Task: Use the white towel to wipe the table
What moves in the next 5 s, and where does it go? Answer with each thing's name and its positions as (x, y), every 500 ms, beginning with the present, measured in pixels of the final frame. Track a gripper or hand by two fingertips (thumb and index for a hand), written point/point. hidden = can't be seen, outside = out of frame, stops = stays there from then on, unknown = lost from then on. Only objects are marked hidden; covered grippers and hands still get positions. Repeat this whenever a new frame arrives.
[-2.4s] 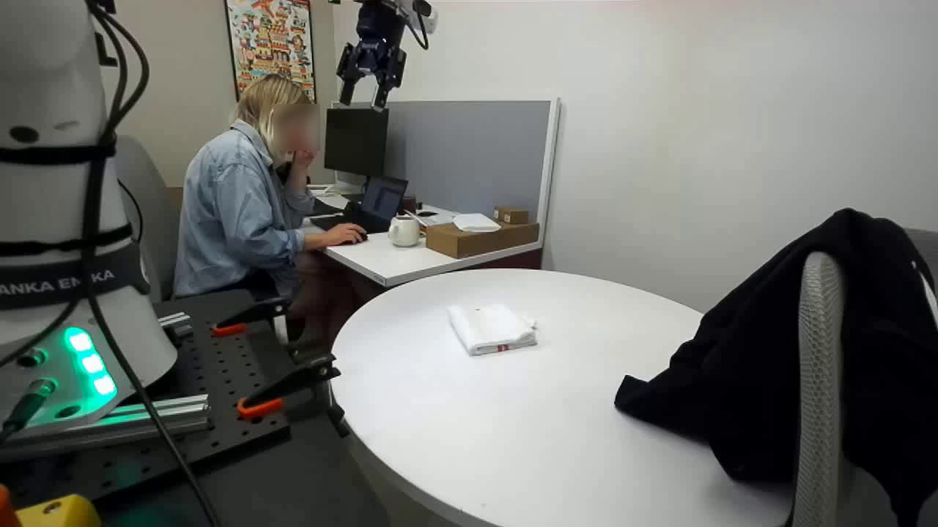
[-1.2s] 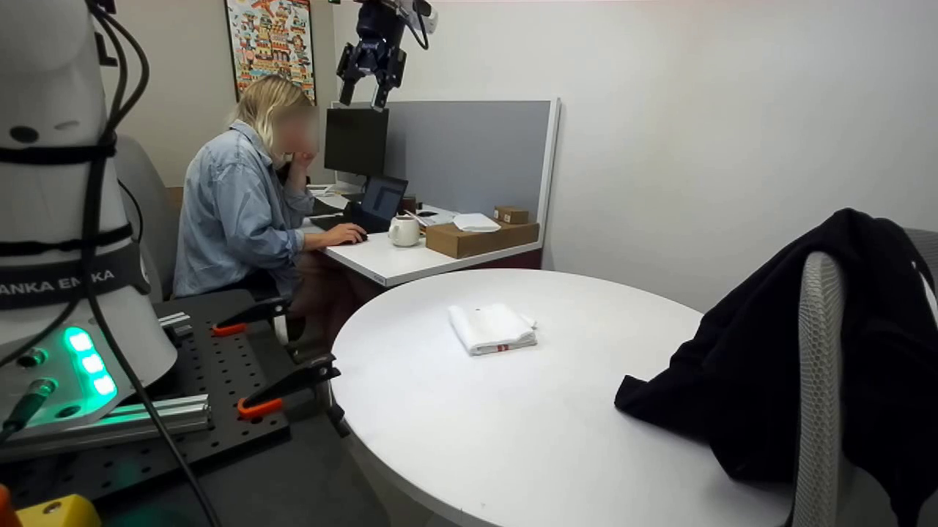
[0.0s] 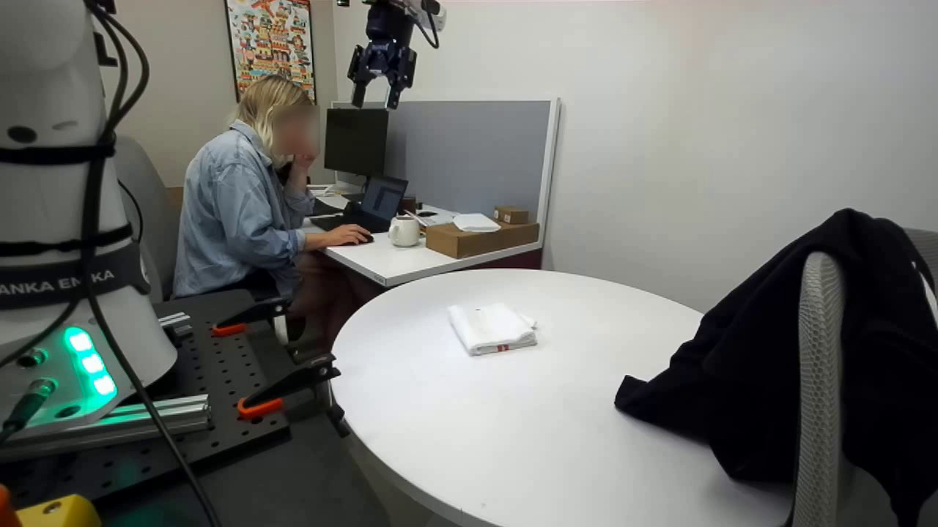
human hand on the left: (305, 152)/(311, 145) (338, 205)/(347, 199) (334, 213)/(344, 210) stops
gripper: (390, 112)/(360, 108) (441, 132)/(409, 129) (489, 165)/(455, 165) (524, 214)/(488, 213) (539, 249)/(503, 246) (521, 271)/(486, 266) (518, 290)/(484, 284) (518, 305)/(484, 298) (512, 327)/(478, 318) (502, 333)/(480, 327) (490, 328)/(488, 328)

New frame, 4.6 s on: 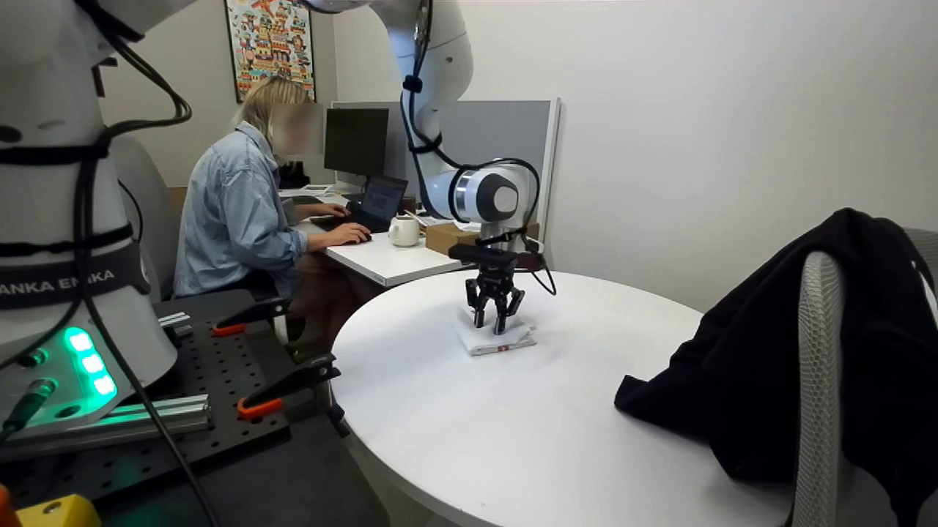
white towel with red stripes: (492, 329) (492, 329) (491, 325) (523, 329) (579, 358) (560, 365) (509, 363) (476, 355) (475, 358) (485, 388) (479, 386)
gripper: (499, 332)/(481, 327) (489, 328)/(488, 327) (486, 324)/(485, 324) (515, 327)/(514, 326) (578, 354)/(577, 354) (567, 368)/(565, 367) (503, 362)/(502, 361) (468, 355)/(466, 354) (469, 353)/(467, 352) (482, 385)/(480, 384) (481, 410)/(480, 409)

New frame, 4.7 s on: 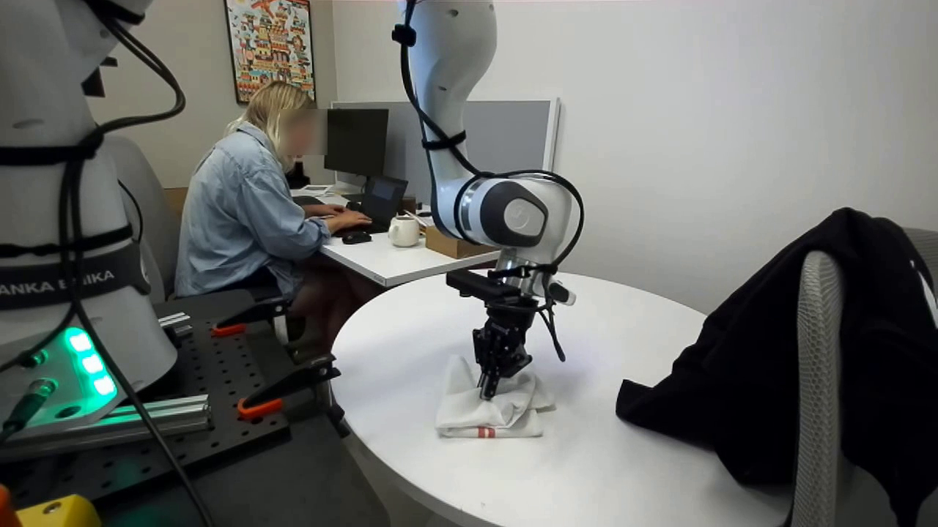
white towel with red stripes: (490, 401) (473, 379) (463, 356) (496, 342) (520, 357) (485, 391) (449, 411) (474, 413) (504, 400) (479, 368) (454, 341)
gripper: (487, 397)/(486, 396) (469, 404)/(468, 403) (459, 349)/(457, 349) (495, 335)/(494, 334) (517, 356)/(516, 355) (496, 398)/(495, 397) (439, 406)/(438, 405) (470, 408)/(469, 407) (524, 383)/(523, 382) (503, 358)/(502, 357) (446, 333)/(444, 332)

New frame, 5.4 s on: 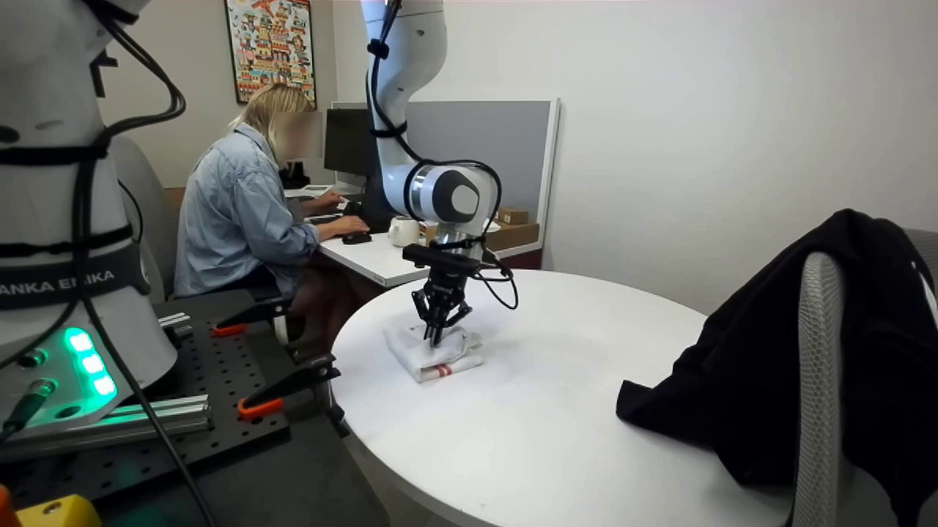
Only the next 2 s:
white towel with red stripes: (434, 350) (489, 389) (497, 403) stops
human hand on the left: (334, 202)/(344, 198) (334, 202)/(344, 198) (329, 196)/(339, 191) (295, 152)/(299, 144) (295, 155)/(299, 148)
gripper: (433, 344)/(431, 343) (490, 372)/(488, 371) (509, 382)/(490, 375) (504, 335)/(466, 321) (470, 249)/(437, 241)

